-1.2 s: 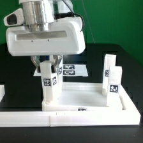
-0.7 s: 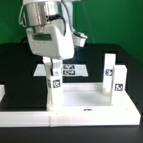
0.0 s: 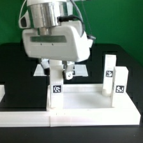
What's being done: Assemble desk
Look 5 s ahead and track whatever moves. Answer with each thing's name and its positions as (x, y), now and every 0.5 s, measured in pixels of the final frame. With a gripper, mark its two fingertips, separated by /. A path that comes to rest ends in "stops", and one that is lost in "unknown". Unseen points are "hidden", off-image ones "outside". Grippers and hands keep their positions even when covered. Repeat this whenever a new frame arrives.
gripper: (51, 75)/(65, 78) (46, 79)/(71, 78) (48, 80)/(70, 77) (51, 78)/(62, 79) (57, 77)/(60, 81) (49, 78)/(63, 80) (43, 79)/(68, 78) (40, 81)/(66, 76) (48, 79)/(60, 78) (55, 77)/(63, 80) (62, 77)/(65, 81)

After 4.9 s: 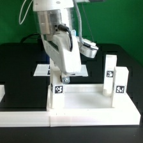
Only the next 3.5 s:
gripper: (61, 78)/(64, 82) (51, 76)/(68, 81) (45, 76)/(68, 77) (41, 80)/(67, 78) (49, 79)/(60, 79) (49, 76)/(57, 79) (54, 76)/(55, 79) (55, 76)/(52, 81)

